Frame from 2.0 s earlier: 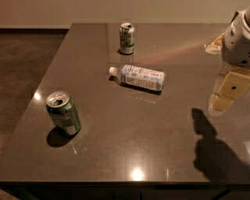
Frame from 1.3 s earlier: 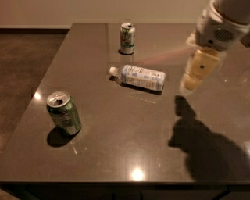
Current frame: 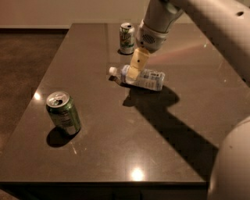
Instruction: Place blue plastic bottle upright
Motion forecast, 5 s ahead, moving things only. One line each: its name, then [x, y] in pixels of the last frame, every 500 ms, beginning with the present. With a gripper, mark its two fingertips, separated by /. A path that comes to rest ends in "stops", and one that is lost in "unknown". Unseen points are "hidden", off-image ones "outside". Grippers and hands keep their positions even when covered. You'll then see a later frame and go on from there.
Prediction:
clear plastic bottle with blue label: [139, 77] [139, 77] [139, 79] [138, 80] [137, 77] [132, 65] [131, 59] [140, 67] [144, 63] [145, 53] [146, 43]
robot gripper: [129, 81]/[136, 45] [122, 85]/[129, 50] [120, 85]/[126, 62] [120, 83]/[125, 71] [118, 78]/[123, 66] [113, 62]/[118, 53] [111, 53]/[118, 44] [121, 59]/[127, 49] [126, 54]/[134, 45] [129, 44]/[141, 36] [133, 34]/[148, 26]

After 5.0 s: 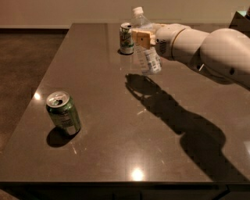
clear plastic bottle with blue label: [146, 43] [148, 38] [148, 38] [148, 40] [147, 42] [147, 44] [148, 45] [148, 45] [148, 46] [146, 48] [147, 51]
robot gripper: [133, 34]/[148, 26] [137, 27]/[154, 20] [138, 26]/[157, 21] [139, 28]/[157, 24] [139, 30]/[157, 26] [139, 31]/[157, 28] [139, 32]/[157, 28] [139, 33]/[157, 29] [138, 33]/[157, 29] [133, 37]/[161, 30] [123, 45]/[176, 33]

